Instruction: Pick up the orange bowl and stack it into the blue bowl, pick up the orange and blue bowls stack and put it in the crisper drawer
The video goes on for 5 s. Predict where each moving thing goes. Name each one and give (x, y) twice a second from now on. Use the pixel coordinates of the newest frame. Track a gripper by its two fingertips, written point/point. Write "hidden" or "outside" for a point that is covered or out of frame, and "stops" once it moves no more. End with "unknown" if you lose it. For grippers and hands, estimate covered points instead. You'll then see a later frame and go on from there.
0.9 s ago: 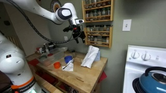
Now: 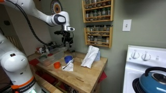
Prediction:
orange bowl: (57, 65) (57, 65) (57, 65) (57, 65) (57, 65) (57, 65) (57, 65) (57, 64) (59, 60) (63, 54) (65, 56)
gripper: (71, 47)/(66, 47) (61, 53)/(56, 51) (61, 52)/(56, 51) (62, 59)/(57, 56) (61, 63)/(56, 61) (60, 65)/(56, 63) (59, 66)/(57, 65) (59, 65)/(58, 65) (61, 61)/(61, 61) (65, 53)/(65, 53) (67, 56)/(67, 56)

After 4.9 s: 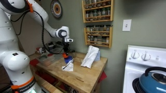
orange bowl: (65, 55) (66, 58) (67, 58) (67, 59) (67, 59) (67, 59) (65, 56) (62, 51) (56, 49) (53, 48) (55, 51)
blue bowl: (68, 59) (68, 60) (68, 60) (68, 60) (68, 60) (68, 60) (66, 57) (63, 52) (57, 50) (54, 49) (56, 52)
gripper: (67, 55)/(67, 55) (67, 58)/(67, 58) (68, 59)/(67, 58) (70, 59)/(67, 57) (70, 61)/(68, 59) (68, 61)/(68, 61) (68, 59)/(68, 58) (66, 50)/(66, 50) (58, 47)/(58, 47) (56, 49)/(56, 49) (59, 51)/(59, 51)

